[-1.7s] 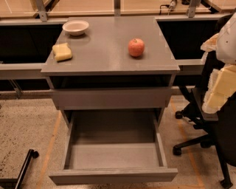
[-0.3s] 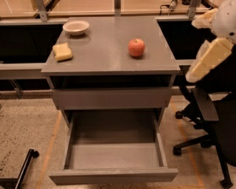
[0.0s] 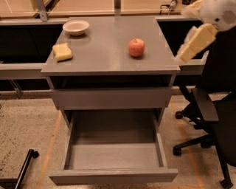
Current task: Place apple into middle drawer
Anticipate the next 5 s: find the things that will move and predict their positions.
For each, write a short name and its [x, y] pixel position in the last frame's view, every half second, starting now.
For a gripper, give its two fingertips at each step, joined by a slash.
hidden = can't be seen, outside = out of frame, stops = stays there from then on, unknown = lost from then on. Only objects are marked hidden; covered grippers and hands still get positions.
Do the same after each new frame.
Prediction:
robot gripper with yellow fingers: [178, 61]/[183, 13] [173, 58]/[185, 13] [159, 55]/[177, 17] [146, 54]/[167, 23] [141, 55]/[161, 28] [136, 55]/[157, 32] [132, 55]/[154, 35] [129, 56]/[149, 39] [125, 56]/[143, 42] [126, 54]/[132, 44] [129, 55]/[133, 46]

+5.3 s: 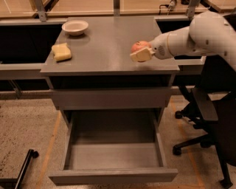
red apple: [141, 51] [143, 57] [143, 58] [140, 72] [136, 92] [133, 109] [130, 111] [126, 120] [119, 130] [118, 131] [117, 133]
robot gripper with yellow fingers: [132, 56]/[135, 47] [133, 64]/[137, 53] [133, 64]/[138, 53] [131, 78]/[134, 68] [128, 98]/[131, 88] [125, 113]/[127, 105] [123, 116]/[125, 107] [119, 126]/[121, 117] [113, 135]/[115, 127] [112, 137]/[114, 128] [111, 139]/[112, 131]

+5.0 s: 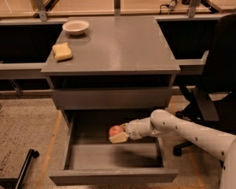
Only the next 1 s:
red apple: [117, 133] [117, 137] [117, 141]
robot gripper with yellow fingers: [111, 139]/[112, 131] [112, 143]/[113, 135] [112, 147]/[114, 139]

